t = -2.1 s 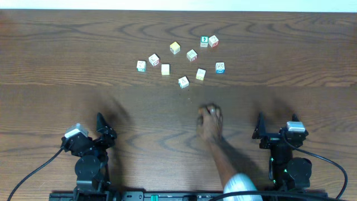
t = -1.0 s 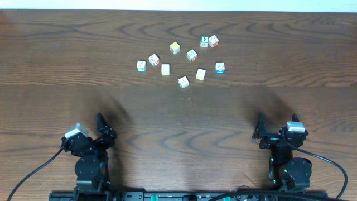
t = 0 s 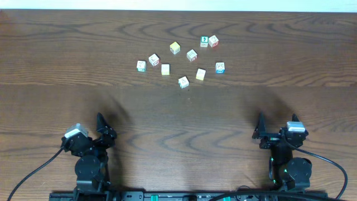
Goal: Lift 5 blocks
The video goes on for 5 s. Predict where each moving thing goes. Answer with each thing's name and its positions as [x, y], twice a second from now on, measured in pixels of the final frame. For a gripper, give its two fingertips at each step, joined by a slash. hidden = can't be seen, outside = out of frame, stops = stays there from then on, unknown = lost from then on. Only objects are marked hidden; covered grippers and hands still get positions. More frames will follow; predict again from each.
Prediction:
robot's left gripper: [79, 118]/[100, 109] [79, 118]/[101, 109] [79, 118]/[101, 109] [79, 118]/[100, 109] [79, 118]/[100, 109] [90, 115]/[113, 110] [109, 95]/[131, 94] [132, 89]/[150, 90] [122, 71]/[142, 72] [123, 70]/[142, 69] [122, 66]/[141, 66]
robot's right gripper: [261, 113]/[291, 115] [261, 113]/[291, 115] [259, 114]/[289, 114] [252, 115]/[281, 112] [250, 94]/[280, 91] [236, 84]/[262, 79] [237, 77]/[262, 77] [228, 73]/[251, 74] [214, 60]/[237, 58] [218, 66]/[234, 65] [216, 68]/[230, 67]

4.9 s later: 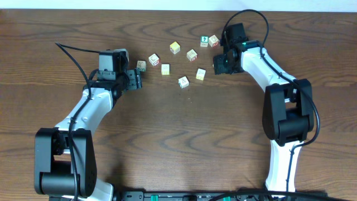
white block with blue side: hidden hidden hidden [220, 84] hidden hidden hidden hidden hidden hidden [202, 113]
robot's left gripper: [123, 66]/[142, 66] [122, 65]/[141, 65] [123, 63]/[141, 63] [134, 56]/[150, 56] [136, 53]/[150, 54] [132, 54]/[146, 54] [134, 58]/[146, 59] [134, 58]/[146, 58] [141, 59]/[145, 59] [141, 63]/[147, 64] [136, 74]/[143, 74]
robot's right gripper: [216, 68]/[231, 67] [212, 68]/[224, 65] [218, 69]/[221, 69] [215, 85]/[219, 84] [204, 115]/[209, 114] [202, 118]/[206, 117] [199, 122]/[204, 122] [197, 121]/[202, 121] [192, 116]/[209, 115] [188, 106]/[211, 103] [205, 75]/[225, 75]

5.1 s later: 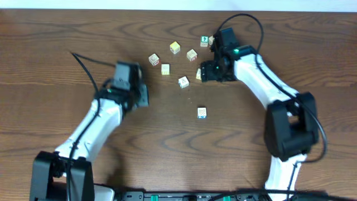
white block with yellow side: [201, 74] hidden hidden [216, 83] [221, 90] [220, 104] [218, 113] hidden [216, 114] stops
robot's left gripper: [141, 85]/[147, 85] [166, 105]/[172, 106] [176, 102]/[182, 104] [189, 108]/[195, 110] [187, 109]/[204, 113] [170, 95]/[190, 98] [162, 88]/[181, 90] [162, 69]/[181, 71] [149, 60]/[169, 60] [143, 54]/[162, 53] [144, 53]/[163, 53]
robot's right gripper: [202, 76]/[221, 76] [193, 74]/[204, 75] [200, 75]/[204, 75] [214, 85]/[219, 84] [222, 96]/[227, 95] [221, 114]/[226, 114] [214, 118]/[219, 117] [207, 125]/[226, 123] [210, 113]/[229, 110] [198, 94]/[216, 90] [187, 87]/[202, 82]

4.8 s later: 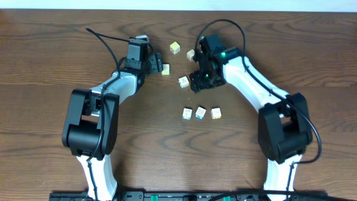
white block with yellow side: [216, 113] [216, 113] [216, 113] [216, 113] [216, 113] [216, 113] [216, 113] [216, 113] [216, 113] [216, 113] [209, 113]
white picture block: [184, 82] [184, 82] [184, 82] hidden hidden hidden [229, 100] [229, 114] [229, 118] [228, 117] [218, 112]
robot's left gripper: [144, 51]/[163, 51] [140, 54]/[159, 53] [140, 54]/[158, 54] [137, 54]/[156, 54] [139, 47]/[158, 47] [143, 46]/[162, 46] [146, 44]/[165, 45] [144, 45]/[162, 43] [149, 52]/[163, 48] [151, 53]/[156, 52] [143, 59]/[149, 58]
robot's right gripper: [192, 87]/[207, 83] [182, 90]/[195, 84] [180, 84]/[191, 78] [180, 85]/[185, 83] [187, 87]/[192, 85] [208, 93]/[213, 91] [228, 105]/[234, 104] [227, 119]/[232, 118] [226, 120]/[232, 119] [226, 119]/[231, 118] [215, 113]/[221, 112]

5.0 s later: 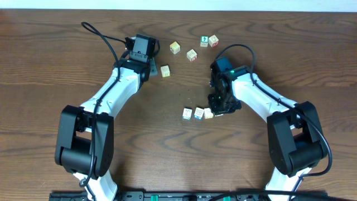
robot's left gripper: [143, 59]/[149, 58] [151, 83]/[157, 83] [165, 93]/[171, 93] [163, 100]/[169, 101] [178, 107]/[184, 108] [178, 114]/[188, 116] [175, 110]/[189, 112] [177, 100]/[192, 103] [157, 101]/[167, 101] [158, 109]/[167, 109] [175, 114]/[177, 114]
robot's right gripper: [215, 113]/[221, 112] [215, 115]/[221, 114] [216, 115]/[225, 113] [216, 101]/[220, 100] [238, 99]/[238, 99] [239, 102]/[239, 102] [238, 108]/[238, 108] [237, 118]/[237, 118] [228, 113]/[228, 113] [221, 116]/[221, 116] [221, 116]/[221, 116]

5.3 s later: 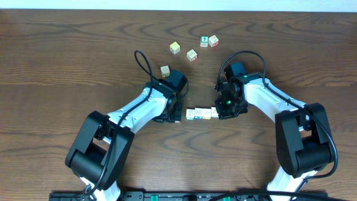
robot's left gripper: [176, 112]/[178, 112] [178, 109]/[181, 109] [178, 106]/[181, 106] [169, 121]/[170, 121] [179, 120]/[180, 120] [180, 122]/[181, 122] [182, 125]/[183, 125] [188, 120]/[189, 120] [190, 119]/[191, 119] [190, 118]/[191, 118] [184, 118]/[184, 118]
robot's right gripper: [221, 117]/[221, 117] [221, 120]/[221, 120] [221, 120]/[221, 120] [221, 120]/[221, 120] [221, 121]/[221, 121] [221, 121]/[221, 121] [221, 121]/[221, 121] [221, 121]/[221, 121] [221, 120]/[221, 120] [222, 121]/[222, 121] [230, 113]/[230, 113]

